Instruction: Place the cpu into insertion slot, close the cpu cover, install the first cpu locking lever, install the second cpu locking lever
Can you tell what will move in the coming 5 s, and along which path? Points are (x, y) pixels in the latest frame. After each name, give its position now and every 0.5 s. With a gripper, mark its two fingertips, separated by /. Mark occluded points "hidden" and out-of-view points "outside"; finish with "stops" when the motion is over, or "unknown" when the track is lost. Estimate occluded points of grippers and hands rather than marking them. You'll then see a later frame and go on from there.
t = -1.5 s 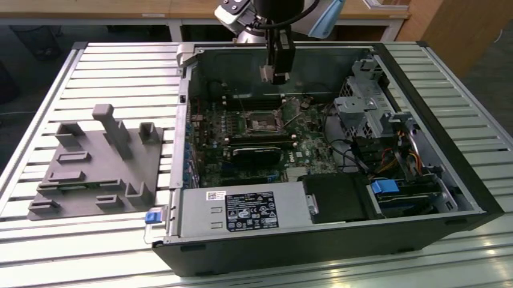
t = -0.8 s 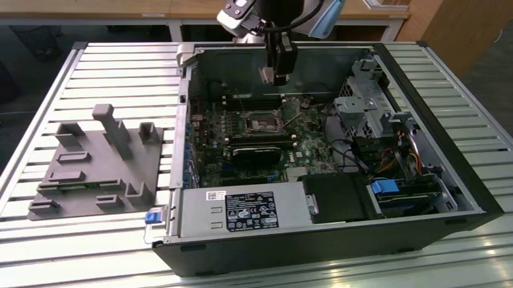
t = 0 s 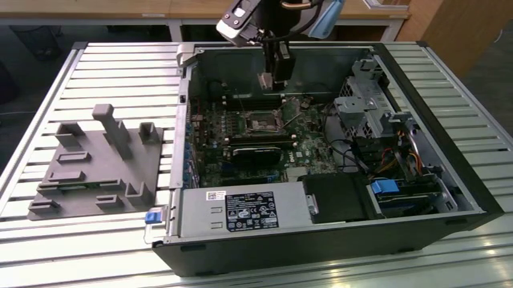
silver CPU chip: (269, 81) (269, 83) (269, 86) (269, 88) (269, 91) (268, 92) (268, 93) (268, 95) (268, 96) stops
gripper: (277, 99)/(271, 83) (276, 102)/(271, 86) (275, 104)/(270, 89) (274, 107)/(270, 91) (274, 109)/(270, 94) (274, 110)/(269, 95) (274, 111)/(269, 96) (273, 112)/(269, 97) stops

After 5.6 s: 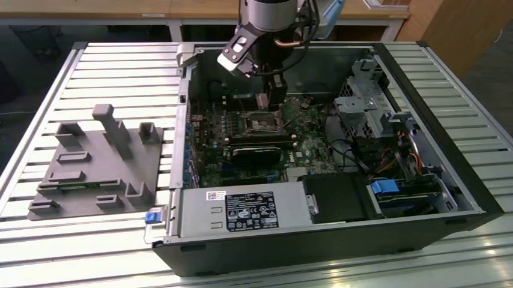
silver CPU chip: (267, 100) (267, 101) (267, 101) (267, 102) (267, 103) (267, 104) (267, 106) (266, 108) (266, 110) stops
gripper: (273, 117)/(268, 102) (272, 118)/(268, 103) (272, 119)/(268, 104) (272, 120)/(268, 105) (272, 120)/(268, 105) (272, 121)/(268, 106) (272, 122)/(268, 107) (271, 124)/(267, 109) stops

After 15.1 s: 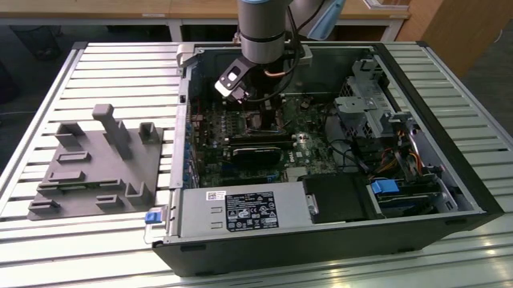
gripper: (266, 134)/(263, 117) (266, 131)/(264, 118) (265, 127)/(264, 121) (265, 124)/(265, 123) (265, 123)/(265, 123) (265, 122)/(265, 122) (265, 121)/(265, 121) (265, 121)/(265, 121) (265, 120)/(265, 120) (265, 118)/(265, 118) (265, 115)/(265, 115)

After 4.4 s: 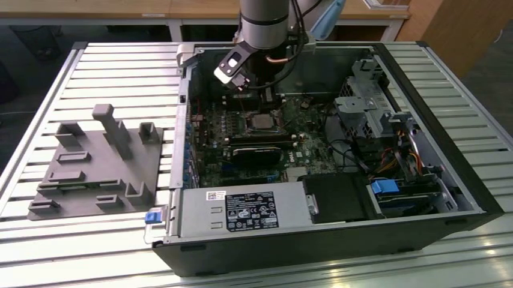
gripper: (265, 118)/(265, 118) (265, 116)/(265, 116) (265, 112)/(265, 112) (265, 108)/(265, 108) (265, 109)/(265, 108) (266, 110)/(266, 110) (269, 110)/(269, 109) (270, 107)/(269, 107) (274, 106)/(274, 106) (281, 106)/(281, 106) (283, 107)/(283, 107)

